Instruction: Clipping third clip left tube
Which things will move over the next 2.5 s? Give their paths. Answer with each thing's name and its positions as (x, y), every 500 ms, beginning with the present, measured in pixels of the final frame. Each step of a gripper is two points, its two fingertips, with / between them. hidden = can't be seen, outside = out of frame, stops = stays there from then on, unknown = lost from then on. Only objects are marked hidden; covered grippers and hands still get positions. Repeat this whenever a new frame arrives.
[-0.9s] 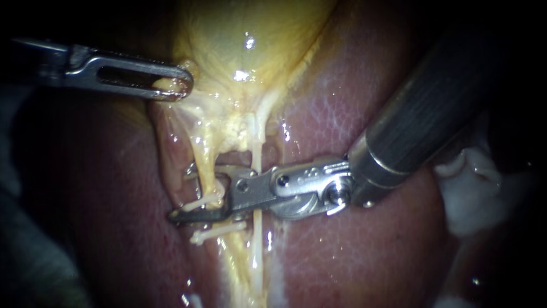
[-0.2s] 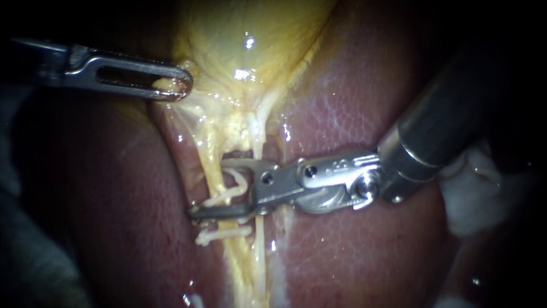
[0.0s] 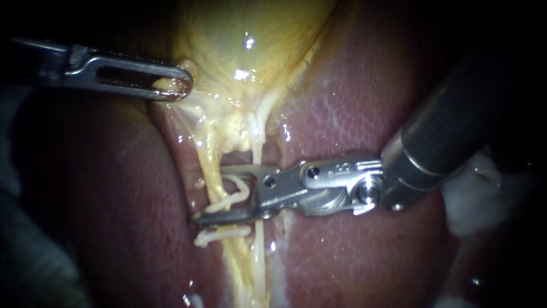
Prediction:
white surgical clip: (227, 193) (230, 208) (211, 210) (209, 193) (208, 182) (206, 180)
right gripper: (191, 222)/(198, 181) (196, 242)/(201, 194) (187, 241)/(179, 200) (184, 220)/(176, 183) (179, 203)/(173, 174) (174, 193)/(172, 178)

